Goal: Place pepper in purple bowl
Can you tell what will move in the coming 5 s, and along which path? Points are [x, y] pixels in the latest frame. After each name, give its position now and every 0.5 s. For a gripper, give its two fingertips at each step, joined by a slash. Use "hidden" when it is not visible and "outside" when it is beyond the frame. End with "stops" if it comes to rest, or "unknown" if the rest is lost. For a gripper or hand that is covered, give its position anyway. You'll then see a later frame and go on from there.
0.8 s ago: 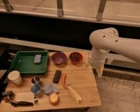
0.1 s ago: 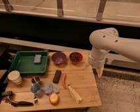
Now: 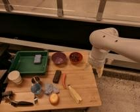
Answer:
robot's right gripper: [87, 69]/[102, 77] [87, 69]/[102, 77] [87, 69]/[102, 77] [82, 69]/[97, 76] [66, 70]/[80, 73] [60, 69]/[74, 72] [61, 70]/[74, 72] [62, 67]/[75, 69] [62, 67]/[75, 69] [62, 70]/[74, 72] [63, 73]/[75, 75]

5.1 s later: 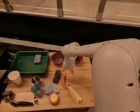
red chili pepper: [64, 81] [64, 81] [64, 81] [64, 81] [64, 81] [65, 82] [66, 76] [66, 68] [63, 61] [62, 58] [61, 57]
robot's right gripper: [63, 73]/[75, 75] [63, 73]/[75, 75] [62, 75]/[73, 77] [62, 76]/[73, 79] [63, 78]/[72, 80] [67, 79]/[68, 79] [69, 74]/[69, 74] [68, 64]/[69, 64] [64, 56]/[65, 56] [65, 55]/[66, 56] [63, 51]/[64, 52]

